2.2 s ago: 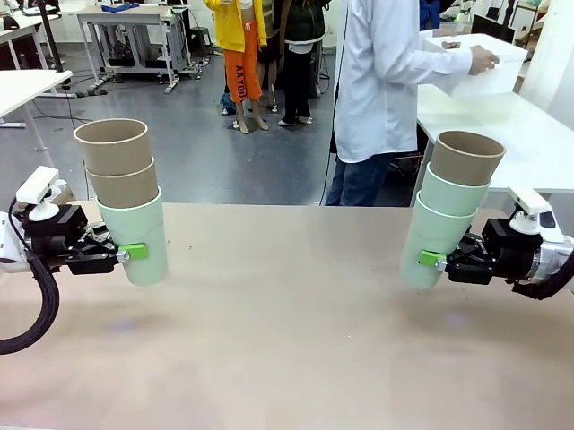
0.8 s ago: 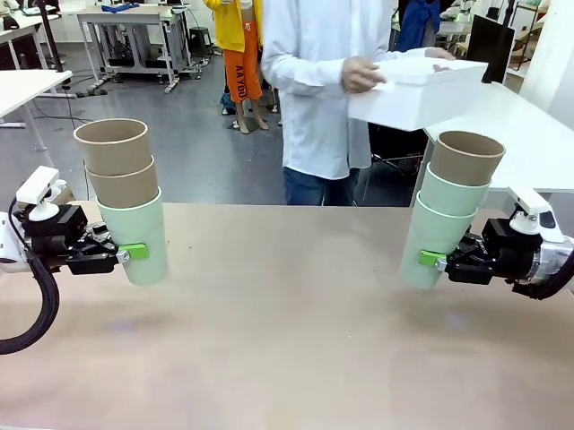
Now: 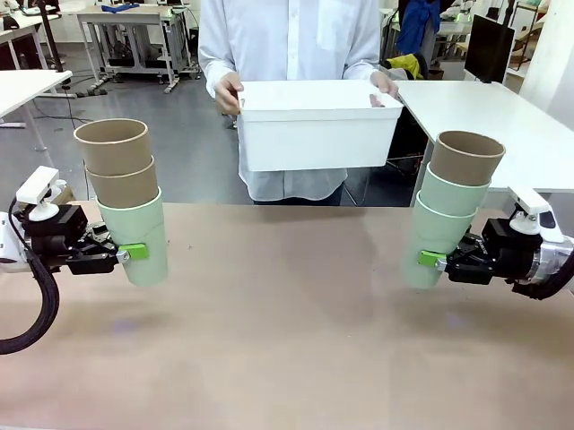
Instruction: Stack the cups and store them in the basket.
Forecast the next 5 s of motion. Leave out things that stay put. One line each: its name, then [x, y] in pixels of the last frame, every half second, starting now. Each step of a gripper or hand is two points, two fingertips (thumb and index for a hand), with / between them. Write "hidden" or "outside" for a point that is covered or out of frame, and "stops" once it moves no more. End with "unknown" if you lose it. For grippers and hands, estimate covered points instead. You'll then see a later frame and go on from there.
white plastic basket: [318, 125] [303, 133] [289, 198] [290, 213] [291, 227] [290, 233] stops
light green cup: [137, 236] [137, 236] [137, 236] [137, 236] [137, 236] [137, 236] [137, 236] [137, 236] [137, 234] [129, 203] [164, 184]
brown cup: [129, 205] [129, 205] [129, 205] [129, 205] [129, 205] [129, 205] [129, 205] [129, 205] [129, 204] [126, 168] [175, 149]
brown cup: [120, 173] [120, 173] [120, 173] [120, 173] [120, 173] [120, 173] [120, 173] [120, 173] [121, 171] [123, 131] [186, 114]
hand on the left: [241, 90]/[239, 109] [228, 98]/[222, 116] [205, 154]/[196, 168] [201, 168]/[193, 179] [198, 182]/[190, 190] [195, 189]/[188, 196] [192, 191]/[185, 197] [190, 198]/[184, 205] [192, 212]/[186, 221] [191, 215]/[183, 224] [190, 216]/[182, 225]
hand on the right: [386, 90]/[378, 104] [377, 103]/[370, 120] [382, 166]/[376, 182] [386, 181]/[379, 196] [390, 196]/[382, 211] [390, 202]/[382, 216] [388, 201]/[379, 214] [386, 194]/[378, 208] [385, 182]/[379, 198] stops
robot's left gripper: [149, 251]/[161, 223] [149, 251]/[161, 223] [149, 251]/[161, 223] [149, 251]/[161, 223] [149, 251]/[161, 223] [149, 251]/[161, 223] [149, 251]/[161, 223] [149, 251]/[161, 223] [149, 251]/[161, 223] [139, 221]/[151, 195] [174, 188]/[182, 166]

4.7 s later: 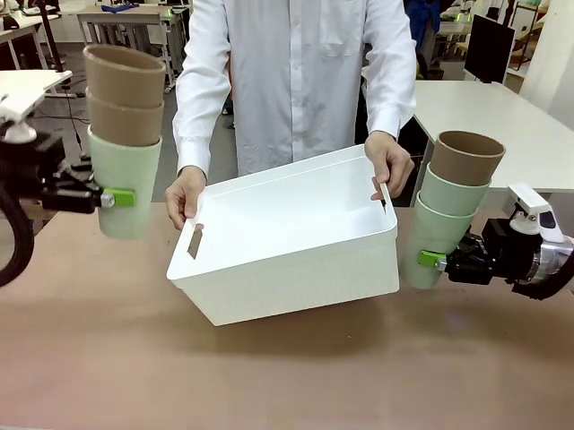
light green cup: [125, 184] [190, 184] [224, 205] [249, 231] [260, 249] [260, 257] [251, 259] [247, 269] [248, 281] [245, 280] [235, 268]
brown cup: [125, 144] [209, 152] [246, 181] [271, 215] [283, 237] [285, 246] [275, 249] [270, 260] [272, 273] [270, 273] [261, 264]
brown cup: [125, 105] [227, 120] [269, 156] [295, 197] [309, 225] [311, 236] [301, 240] [295, 252] [297, 266] [296, 266] [289, 260]
hand on the left: [190, 216]/[182, 225] [190, 216]/[182, 225] [189, 216]/[182, 225] [189, 215]/[181, 225] [189, 214]/[182, 225] [193, 214]/[186, 225] [194, 214]/[187, 226] [191, 216]/[185, 227] [189, 218]/[184, 229] [189, 217]/[182, 227] [178, 192]/[169, 205]
hand on the right: [382, 181]/[376, 197] [381, 181]/[375, 197] [380, 181]/[374, 197] [379, 181]/[373, 198] [379, 181]/[374, 197] [382, 183]/[376, 199] [384, 182]/[379, 198] [384, 188]/[378, 203] [382, 198]/[376, 213] stops
robot's left gripper: [138, 198]/[150, 174] [206, 198]/[210, 176] [255, 230]/[255, 208] [271, 251]/[269, 230] [278, 273]/[276, 251] [279, 286]/[280, 262] [281, 281]/[281, 254] [266, 255]/[269, 230] [226, 205]/[233, 185] [220, 199]/[226, 177] [95, 183]/[112, 156]

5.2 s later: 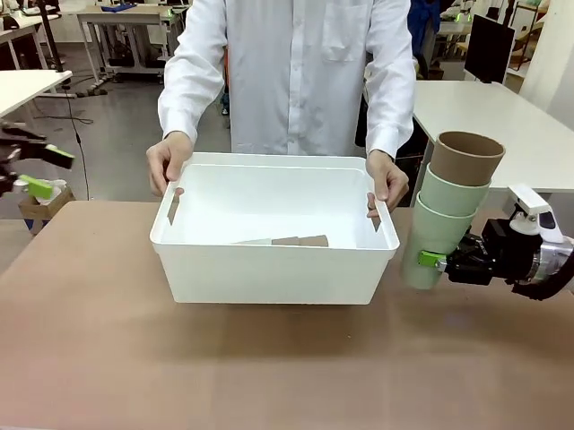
light green cup: [231, 261] [237, 260] [235, 256] [247, 258] [268, 265] [271, 266] [274, 268] [275, 269] stops
brown cup: [258, 258] [264, 257] [261, 257] [272, 262] [292, 272] [294, 274] [297, 276] stops
brown cup: [286, 255] [291, 255] [289, 257] [298, 267] [316, 279] [318, 281] [321, 283] stops
light green cup: [434, 240] [434, 240] [434, 240] [434, 240] [432, 227] [427, 194] [422, 160] [364, 172] [331, 197] [324, 217] [319, 227]
light green cup: [445, 211] [445, 211] [445, 211] [445, 211] [440, 196] [429, 157] [418, 118] [348, 142] [309, 175] [301, 199] [296, 213]
brown cup: [457, 182] [457, 182] [457, 182] [457, 182] [450, 164] [433, 120] [415, 75] [333, 114] [289, 155] [280, 183] [274, 199]
hand on the left: [172, 178]/[163, 191] [176, 181]/[168, 194] [178, 171]/[169, 185] [184, 153]/[174, 168] [189, 148]/[179, 162] [193, 148]/[184, 163] [197, 149]/[188, 164] [199, 152]/[190, 168] [201, 157]/[192, 172] stops
hand on the right: [381, 198]/[372, 214] [386, 197]/[375, 213] [385, 207]/[373, 222] [378, 229]/[363, 240] [377, 237]/[360, 247] [379, 239]/[362, 249] [382, 242]/[365, 252] [384, 244]/[367, 253] stops
robot's right gripper: [409, 232]/[416, 255] [409, 232]/[416, 255] [409, 232]/[416, 255] [409, 232]/[416, 255] [409, 233]/[416, 255] [422, 198]/[425, 219] [405, 158]/[396, 178] [354, 177]/[338, 198] [330, 200]/[313, 220] [322, 219]/[308, 242] [316, 229]/[305, 252]

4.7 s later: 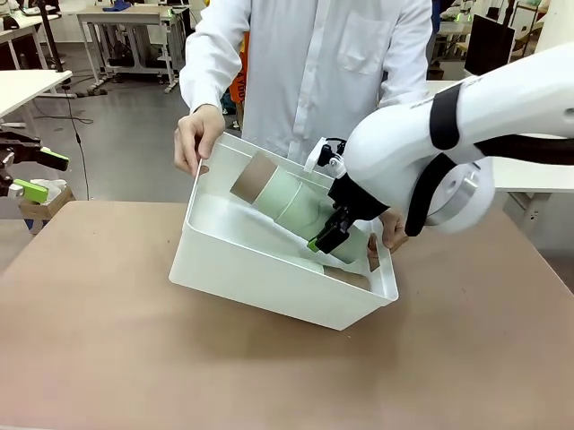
white plastic basket: [283, 232] [280, 232] [276, 231] [276, 231] [276, 229] [275, 226] [274, 223] [285, 220] [288, 219] [285, 202] [288, 167]
light green cup: [280, 271] [276, 270] [273, 268] [272, 267] [273, 266] [272, 262] [271, 258] [287, 252] [289, 250] [286, 230] [289, 188]
brown cup: [302, 279] [299, 277] [295, 275] [294, 274] [295, 272] [295, 268] [295, 263] [313, 252] [315, 251] [311, 231] [312, 189]
brown cup: [326, 286] [322, 284] [318, 282] [318, 281] [318, 279] [320, 273] [321, 268] [340, 252] [343, 251] [338, 232] [334, 190]
light green cup: [323, 224] [316, 230] [309, 236] [310, 238] [312, 238] [313, 237] [313, 236] [331, 222] [334, 221] [330, 204] [327, 170]
light green cup: [300, 208] [293, 216] [286, 225] [287, 229] [288, 230] [288, 229] [288, 228] [305, 220] [307, 220] [304, 203] [305, 169]
brown cup: [278, 193] [271, 204] [265, 215] [265, 221] [265, 223] [264, 222] [262, 221] [278, 219] [280, 218] [279, 201] [282, 168]
hand on the left: [205, 157]/[196, 172] [201, 158]/[192, 173] [198, 159]/[189, 174] [196, 161]/[188, 175] [196, 159]/[188, 175] [191, 157]/[182, 172] [185, 155]/[175, 168] [185, 171]/[177, 185] [186, 170]/[178, 184] [189, 153]/[181, 167] [203, 122]/[197, 135]
hand on the right: [388, 245]/[372, 255] [383, 244]/[368, 254] [378, 244]/[364, 254] [377, 241]/[363, 252] [378, 239]/[362, 250] [377, 230]/[363, 242] [377, 220]/[363, 234] [394, 189]/[383, 207] [397, 186]/[386, 205] [391, 171]/[380, 189] [379, 138]/[370, 155]
robot's right gripper: [322, 225]/[309, 248] [310, 231]/[300, 255] [308, 234]/[299, 260] [309, 227]/[300, 256] [324, 220]/[316, 247] [346, 188]/[339, 216] [420, 153]/[417, 179] [490, 174]/[496, 203] [492, 180]/[499, 210] stops

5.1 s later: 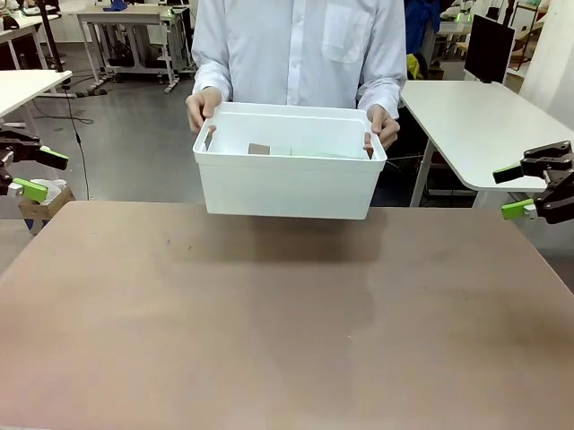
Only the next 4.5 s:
white plastic basket: [290, 159] [300, 144] [317, 130] [371, 110] [436, 90] [477, 85] [495, 97] [499, 107] stops
light green cup: [291, 179] [301, 162] [317, 146] [372, 125] [437, 103] [478, 97] [495, 108] [500, 119] stops
brown cup: [312, 180] [321, 162] [335, 145] [385, 123] [443, 100] [475, 93] [490, 104] [494, 114] stops
brown cup: [334, 181] [341, 162] [353, 144] [399, 120] [448, 97] [472, 89] [485, 99] [489, 110] stops
light green cup: [326, 162] [331, 148] [341, 133] [385, 113] [435, 94] [463, 90] [477, 102] [481, 112] stops
light green cup: [305, 161] [311, 147] [322, 134] [370, 116] [429, 97] [465, 94] [482, 106] [486, 117] stops
brown cup: [283, 160] [291, 146] [304, 134] [356, 118] [422, 101] [467, 98] [487, 111] [492, 121] stops
hand on the left: [207, 116]/[201, 128] [219, 105]/[215, 119] [239, 95]/[237, 111] [315, 88]/[310, 99] [415, 80]/[405, 87] [487, 80]/[479, 87] [518, 92]/[511, 100] [525, 105]/[518, 112] [509, 100]/[509, 111] [390, 157]/[382, 160]
hand on the right: [377, 131]/[368, 148] [375, 115]/[368, 132] [380, 98]/[374, 114] [417, 74]/[413, 90] [455, 53]/[451, 67] [467, 51]/[462, 63] [474, 66]/[469, 77] [480, 75]/[475, 86] [471, 70]/[473, 78] outside

